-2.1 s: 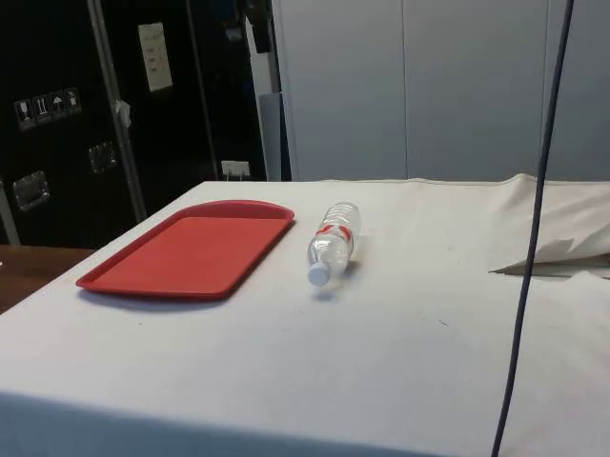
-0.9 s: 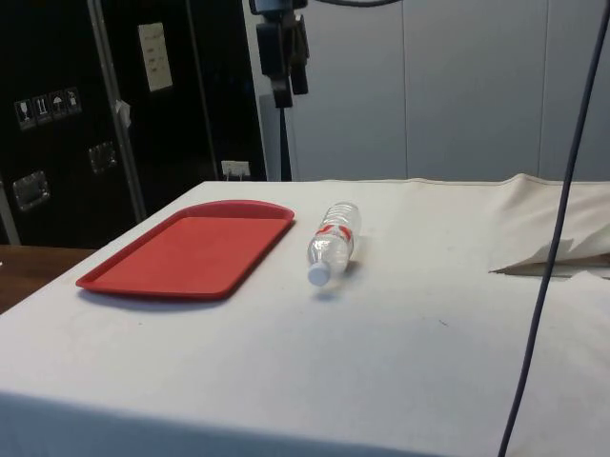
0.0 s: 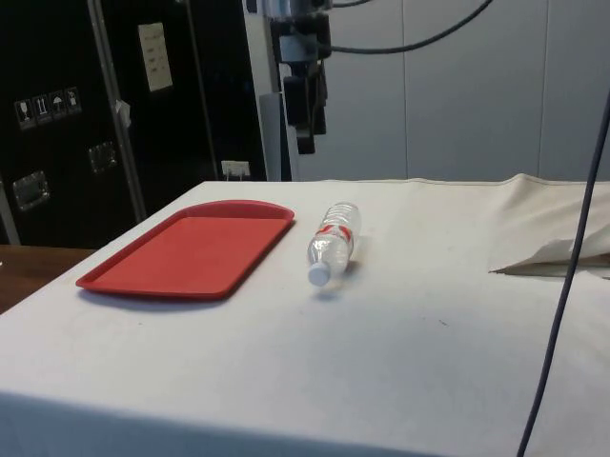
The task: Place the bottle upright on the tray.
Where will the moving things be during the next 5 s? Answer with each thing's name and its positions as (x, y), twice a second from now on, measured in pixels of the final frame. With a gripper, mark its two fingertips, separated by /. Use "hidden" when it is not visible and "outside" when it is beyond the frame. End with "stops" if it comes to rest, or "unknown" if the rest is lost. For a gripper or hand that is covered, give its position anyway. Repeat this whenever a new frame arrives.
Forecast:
black two-finger gripper: (306, 152)/(319, 132) (312, 171)/(321, 148) (319, 179)/(325, 154) (326, 185)/(327, 160) (332, 191)/(329, 166) (334, 192)/(327, 169) (334, 192)/(323, 169) (335, 190)/(319, 169) (338, 192)/(316, 171) (341, 194)/(314, 174) (343, 195)/(312, 177)

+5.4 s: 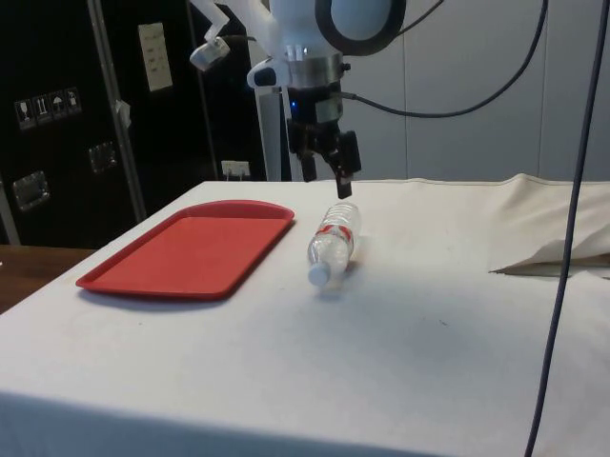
black two-finger gripper: (345, 196)/(310, 180) (347, 196)/(309, 182) (350, 196)/(308, 183) (352, 195)/(306, 185) (354, 195)/(304, 187) (356, 195)/(304, 189) (357, 196)/(303, 191) (357, 197)/(301, 194) stops

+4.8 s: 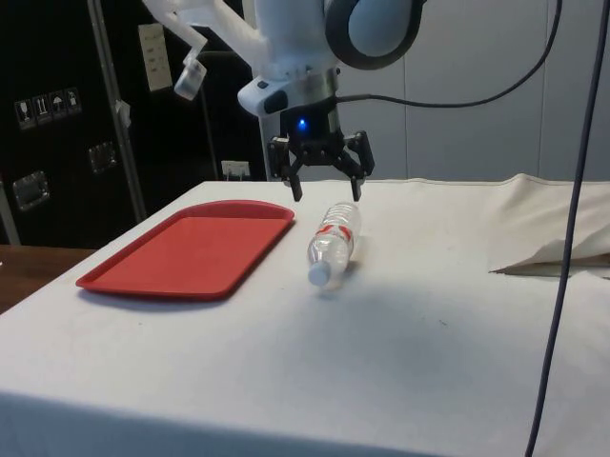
black two-finger gripper: (356, 199)/(297, 200) (360, 191)/(302, 193) (365, 184)/(308, 188) (367, 181)/(311, 185) (365, 181)/(308, 185) (362, 189)/(304, 191) (359, 203)/(300, 205) (359, 214)/(301, 214) (358, 224)/(301, 224) (360, 233)/(303, 230) (360, 236)/(303, 233)

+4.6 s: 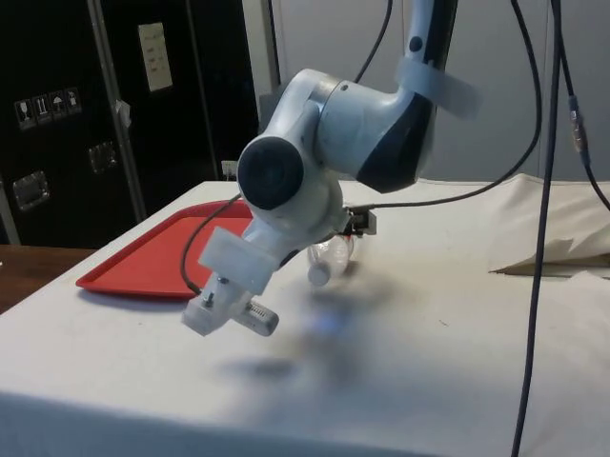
clear plastic water bottle: (335, 240) (335, 240) (335, 240) (335, 240) (335, 240) (334, 239) (329, 234) (323, 223) (318, 218) (313, 216) (307, 214)
black two-finger gripper: (360, 234)/(303, 231) (360, 236)/(304, 233) (360, 238)/(304, 235) (359, 240)/(302, 236) (357, 241)/(301, 238) (353, 243)/(303, 239) (342, 241)/(312, 237) (335, 233)/(306, 228) (330, 226)/(301, 220) (324, 224)/(296, 217) (317, 223)/(290, 216)

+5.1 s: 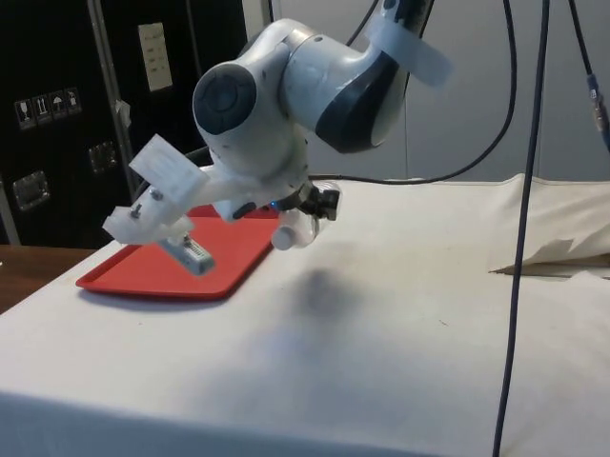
clear plastic water bottle: (306, 213) (296, 213) (290, 208) (284, 200) (279, 192) (274, 179) (270, 167) (261, 156) (250, 147) (238, 140) (226, 134)
black two-finger gripper: (315, 223)/(289, 215) (305, 223)/(279, 215) (297, 220)/(272, 210) (291, 214)/(267, 203) (285, 208)/(262, 195) (280, 194)/(258, 182) (274, 179)/(254, 168) (267, 165)/(246, 154) (256, 152)/(236, 143) (244, 144)/(226, 135) (232, 137)/(214, 128)

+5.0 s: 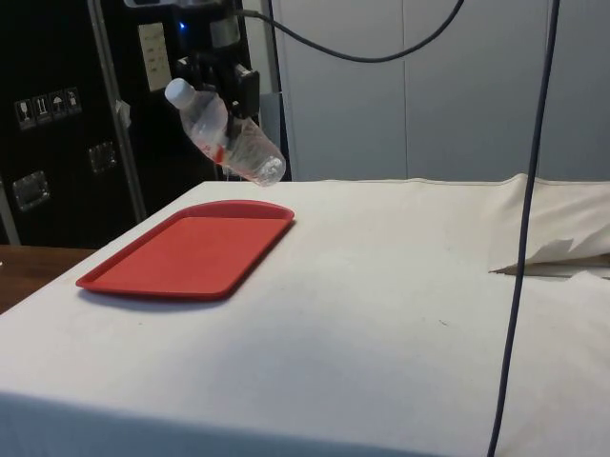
clear plastic water bottle: (226, 134) (210, 132) (193, 134) (182, 135) (171, 136) (162, 139) (155, 147) (151, 149) (161, 157) (172, 165) (178, 169)
black two-finger gripper: (232, 137)/(214, 128) (214, 136)/(199, 126) (197, 137)/(185, 126) (185, 137)/(176, 126) (173, 137)/(167, 126) (163, 140)/(160, 128) (156, 146)/(154, 134) (152, 149)/(152, 137) (163, 156)/(162, 144) (174, 163)/(172, 152) (181, 168)/(177, 156)

